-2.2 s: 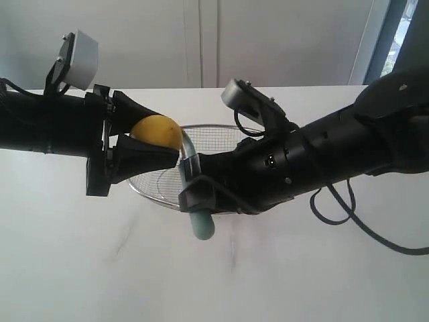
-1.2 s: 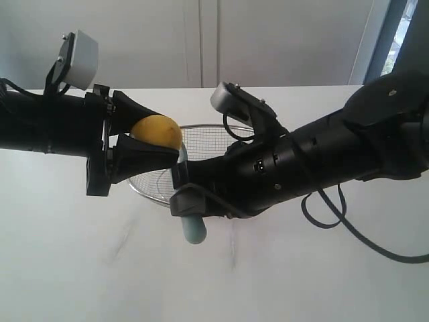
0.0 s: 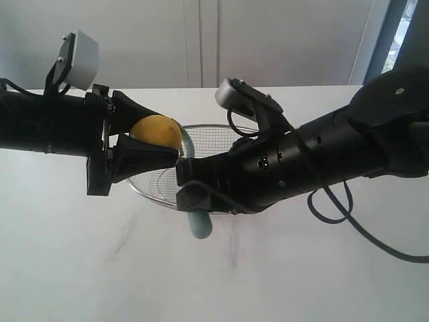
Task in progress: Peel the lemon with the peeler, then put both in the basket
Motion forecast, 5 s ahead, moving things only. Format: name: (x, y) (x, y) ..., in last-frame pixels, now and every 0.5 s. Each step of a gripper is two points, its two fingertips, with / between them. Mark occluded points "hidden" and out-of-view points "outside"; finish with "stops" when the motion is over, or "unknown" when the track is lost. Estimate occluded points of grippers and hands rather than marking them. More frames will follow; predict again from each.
teal peeler: (190, 178) (192, 170) (218, 127) (281, 99) (264, 160) (228, 197) (185, 196) (180, 186) (190, 175) (197, 153) (237, 118)
robot's right gripper: (177, 202)/(195, 204) (177, 200)/(195, 202) (196, 156)/(214, 157) (280, 128)/(301, 129) (285, 184)/(304, 183) (208, 230)/(224, 231) (166, 222)/(181, 225) (166, 210)/(182, 212) (177, 203)/(192, 205) (184, 185)/(200, 187) (219, 148)/(237, 148)

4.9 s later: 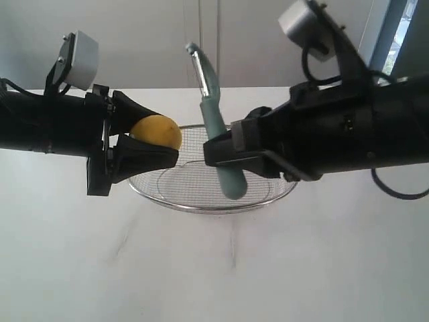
teal peeler: (214, 121) (326, 105) (294, 171) (261, 197) (227, 194) (193, 192) (195, 170) (221, 135) (247, 99) (314, 114) (296, 150)
robot's right gripper: (203, 155)/(220, 155) (311, 141)/(332, 139) (302, 196)/(320, 193) (229, 233)/(245, 232) (171, 230)/(184, 233) (160, 220)/(172, 224) (173, 201)/(183, 207) (188, 184)/(196, 192) (235, 128)/(241, 135) (306, 144)/(320, 145) (336, 174)/(353, 176)

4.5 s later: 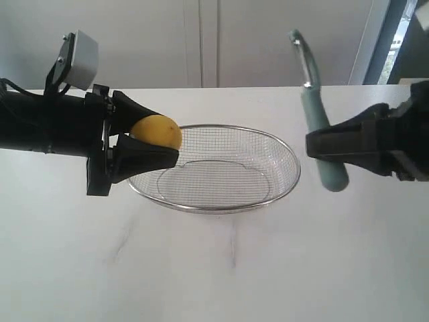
teal peeler: (316, 111) (297, 148) (275, 181) (227, 186) (180, 192) (175, 184) (182, 179) (190, 165) (199, 148) (250, 121) (338, 86)
robot's right gripper: (299, 143)/(311, 144) (338, 170)/(355, 172) (265, 205)/(281, 207) (175, 218)/(191, 219) (164, 217)/(179, 219) (162, 204)/(177, 207) (168, 206)/(183, 207) (178, 195)/(192, 197) (189, 181)/(203, 183) (199, 149)/(213, 149) (327, 129)/(346, 119)

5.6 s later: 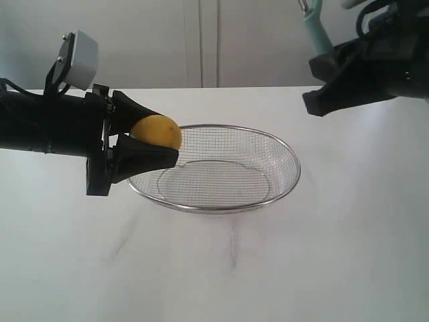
yellow lemon: (156, 136) (156, 136) (156, 137) (156, 137) (156, 137) (156, 137) (156, 137) (156, 137) (156, 138) (158, 125) (165, 86)
teal peeler: (322, 44) (292, 66) (280, 94) (268, 110) (241, 133) (234, 155) (235, 170) (231, 179) stops
robot's left gripper: (170, 127)/(179, 159) (170, 127)/(179, 160) (170, 127)/(179, 160) (170, 128)/(179, 160) (170, 128)/(179, 160) (170, 128)/(179, 160) (170, 128)/(179, 160) (170, 128)/(179, 160) (170, 128)/(179, 160) (165, 122)/(178, 151) (159, 85)/(185, 102)
robot's right gripper: (313, 71)/(332, 60) (289, 92)/(305, 83) (279, 122)/(294, 114) (269, 133)/(282, 125) (245, 157)/(257, 148) (236, 174)/(248, 167) (238, 188)/(251, 180) (233, 161)/(252, 149) (316, 152)/(322, 147) (363, 167)/(363, 167) (362, 170)/(362, 170)

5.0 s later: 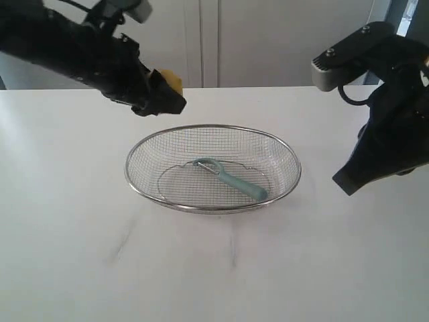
yellow lemon: (165, 86) (188, 141) (190, 171) (190, 177) stops
robot's left gripper: (159, 85)/(185, 102) (189, 137)/(212, 158) (188, 167)/(210, 188) (188, 171)/(209, 193) (186, 158)/(214, 185) (161, 101)/(183, 120) (18, 95)/(20, 97) outside outside outside outside
robot's right gripper: (362, 170)/(362, 170) (363, 171)/(363, 171) (363, 171)/(363, 171) (363, 171)/(363, 171) (363, 171)/(363, 171) (363, 171)/(363, 171) (355, 160)/(355, 160) outside outside outside outside

